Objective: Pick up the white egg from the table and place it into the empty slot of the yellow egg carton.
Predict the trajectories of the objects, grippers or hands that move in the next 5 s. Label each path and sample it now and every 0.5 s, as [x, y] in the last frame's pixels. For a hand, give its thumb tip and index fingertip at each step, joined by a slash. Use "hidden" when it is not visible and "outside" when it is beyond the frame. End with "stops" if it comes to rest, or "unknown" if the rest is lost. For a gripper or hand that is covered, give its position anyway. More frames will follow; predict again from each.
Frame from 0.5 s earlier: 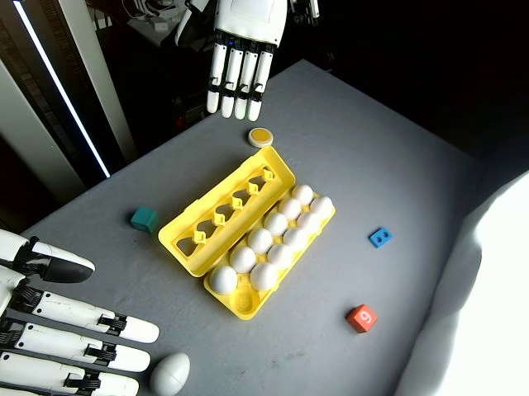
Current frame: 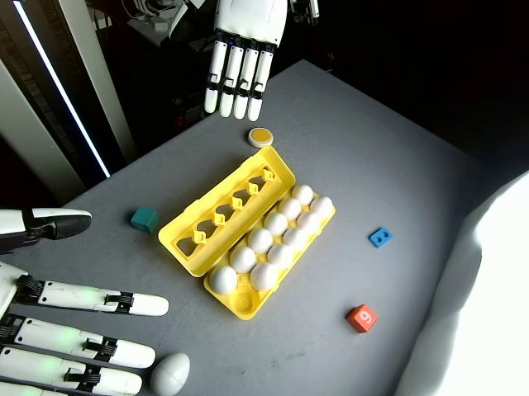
left robot hand: [90, 219]/[168, 306] [98, 243]/[167, 323] [107, 267]/[166, 340] [115, 291]/[165, 356] [139, 316]/[189, 366] [145, 346]/[194, 393] [167, 341]/[207, 386] [168, 350]/[195, 384] [171, 351]/[192, 380] [175, 346]/[196, 376] [226, 295]/[254, 323]

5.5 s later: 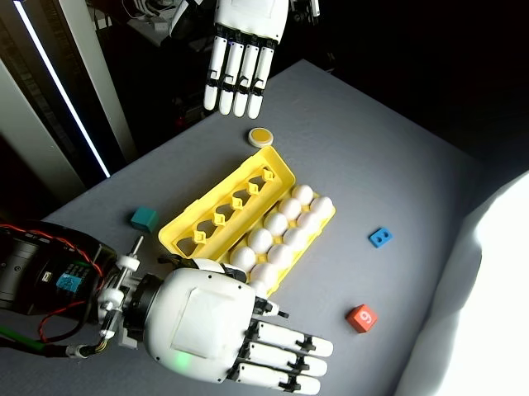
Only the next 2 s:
left robot hand: [245, 277]/[267, 310] [250, 261]/[268, 291] [243, 261]/[265, 298] [198, 272]/[232, 313] [150, 282]/[190, 326]

